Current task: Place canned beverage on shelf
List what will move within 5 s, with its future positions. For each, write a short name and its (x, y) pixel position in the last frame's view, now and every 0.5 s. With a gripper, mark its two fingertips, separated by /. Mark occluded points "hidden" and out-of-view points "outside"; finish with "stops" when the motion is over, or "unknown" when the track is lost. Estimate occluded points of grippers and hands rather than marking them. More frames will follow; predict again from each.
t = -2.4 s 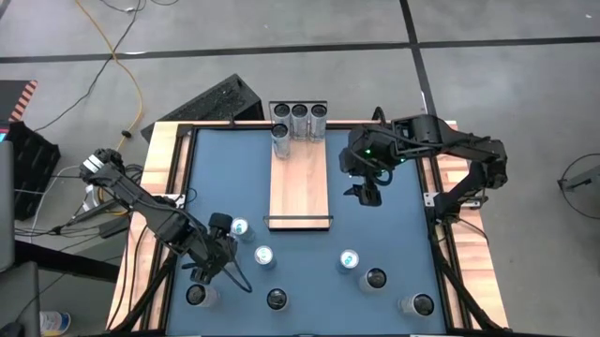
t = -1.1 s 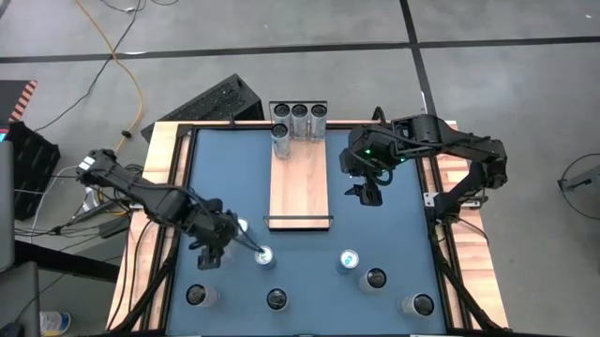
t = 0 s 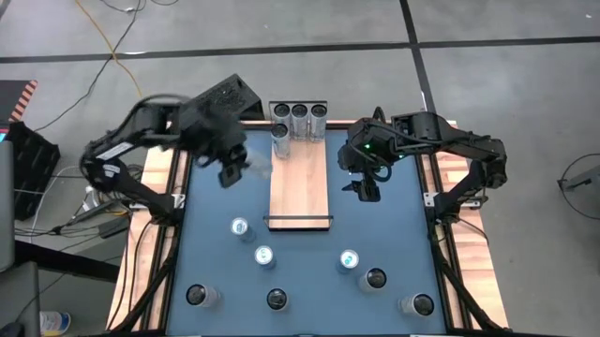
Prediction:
clear can with black lid: (253, 161) (272, 154) (291, 147) (302, 145) (302, 148) (302, 152) (302, 146) stops
robot's left gripper: (244, 146)/(250, 163) (290, 120)/(291, 137) (299, 123)/(297, 138) (304, 134)/(300, 148) (306, 141)/(300, 155) (305, 142)/(299, 156) (305, 135)/(300, 152) (306, 134)/(301, 152) (306, 125)/(301, 145) (284, 106)/(284, 130) (233, 97)/(236, 123)
robot's right gripper: (342, 188)/(338, 163) (343, 189)/(339, 164) (345, 189)/(342, 165) (347, 188)/(343, 164) (347, 185)/(344, 161) (347, 186)/(344, 161) (348, 184)/(346, 160) (349, 184)/(346, 159) (347, 183)/(344, 159) (322, 179)/(319, 155) (305, 165)/(308, 146)

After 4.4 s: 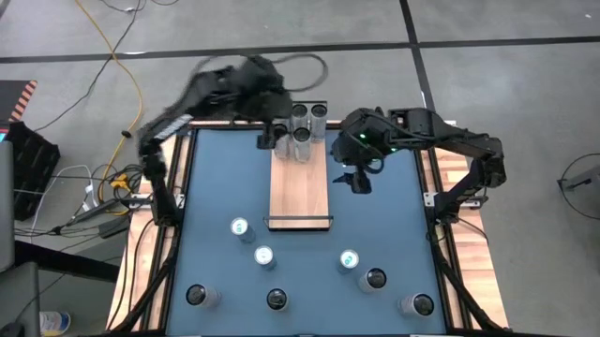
robot's left gripper: (292, 110)/(291, 133) (240, 96)/(243, 122) (231, 104)/(232, 130) (236, 108)/(237, 135) (231, 112)/(230, 139) (226, 110)/(226, 137) stops
robot's right gripper: (333, 179)/(330, 154) (305, 167)/(307, 146) (304, 164)/(310, 146) (303, 162)/(309, 144) (302, 166)/(306, 148) (299, 174)/(303, 157) (301, 166)/(305, 148) (305, 171)/(309, 155) (308, 156)/(314, 139) stops

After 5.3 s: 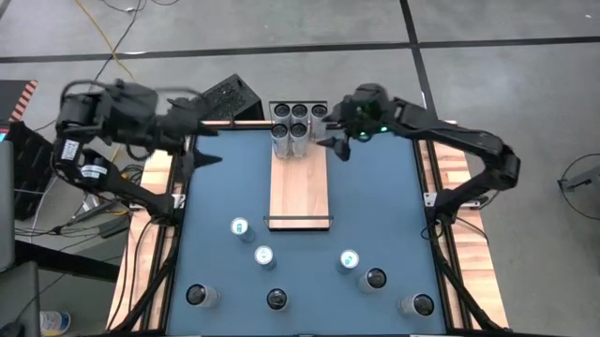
robot's left gripper: (220, 137)/(223, 160) (222, 176)/(224, 203) (214, 215)/(211, 243) (207, 254)/(208, 281) (209, 275)/(210, 302) (197, 286)/(201, 312) (192, 279)/(195, 305) (199, 282)/(201, 308) (205, 290)/(208, 314) (199, 280)/(200, 305) (199, 284)/(199, 308)
robot's right gripper: (316, 142)/(321, 122) (331, 140)/(334, 118) (324, 169)/(324, 148) (326, 201)/(321, 177) (332, 221)/(322, 196) (333, 223)/(323, 197) (331, 220)/(323, 194) (329, 210)/(323, 184) (328, 208)/(323, 182) (328, 207)/(323, 181) (327, 200)/(323, 175)

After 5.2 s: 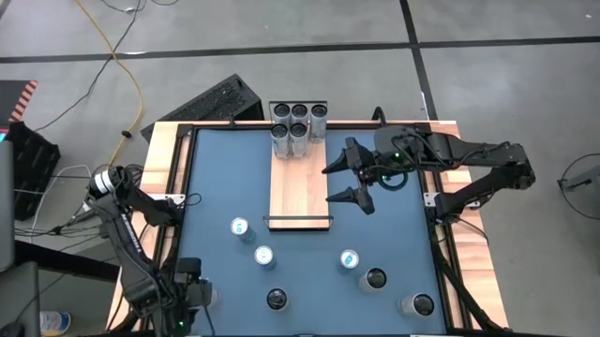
clear can with black lid and pink band: (202, 296) (207, 293) (212, 289) (214, 284) (220, 260) (240, 199) (262, 168) (279, 168) (288, 168) (290, 171) (292, 175)
robot's left gripper: (201, 287)/(199, 311) (210, 281)/(208, 304) (218, 281)/(216, 303) (219, 276)/(219, 294) (217, 249)/(221, 264) (224, 186)/(230, 200) (258, 154)/(266, 169) (275, 161)/(286, 173) (281, 157)/(296, 163) (280, 166)/(295, 170) (285, 166)/(302, 171)
robot's right gripper: (326, 197)/(323, 172) (328, 195)/(326, 171) (329, 196)/(326, 172) (328, 196)/(326, 172) (330, 195)/(329, 172) (331, 193)/(330, 170) (329, 177)/(332, 157) (329, 163)/(335, 146) (332, 155)/(339, 137) stops

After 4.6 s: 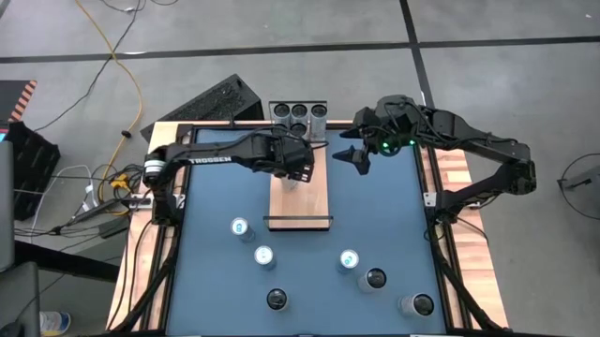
clear can with black lid and pink band: (291, 172) (292, 176) (294, 177) (294, 177) (294, 177) (294, 177) (294, 177) (296, 175) (306, 168) (316, 160) (319, 153)
robot's left gripper: (281, 166)/(297, 169) (285, 166)/(303, 171) (290, 162)/(307, 170) (292, 153)/(309, 162) (254, 113)/(272, 123) (221, 106)/(241, 115) stops
robot's right gripper: (333, 154)/(339, 136) (334, 156)/(340, 137) (334, 160)/(338, 139) (333, 160)/(336, 140) (295, 181)/(297, 158) (288, 175)/(296, 155) (287, 178)/(295, 159) (289, 178)/(295, 163) (301, 180)/(303, 167) (314, 157)/(316, 145) (320, 146)/(321, 133)

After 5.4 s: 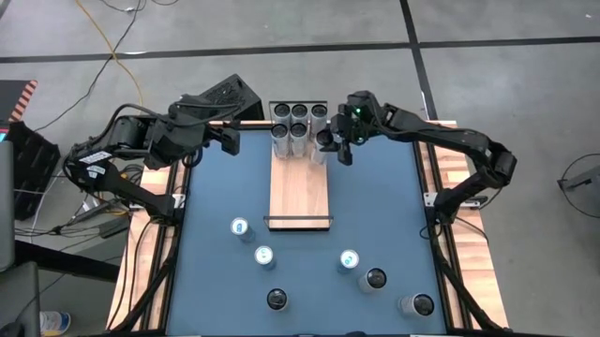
robot's left gripper: (221, 109)/(241, 119) (226, 114)/(245, 124) (229, 118)/(247, 128) (229, 119)/(247, 128) (229, 118)/(248, 128) (229, 118)/(248, 127) (232, 121)/(250, 130) stops

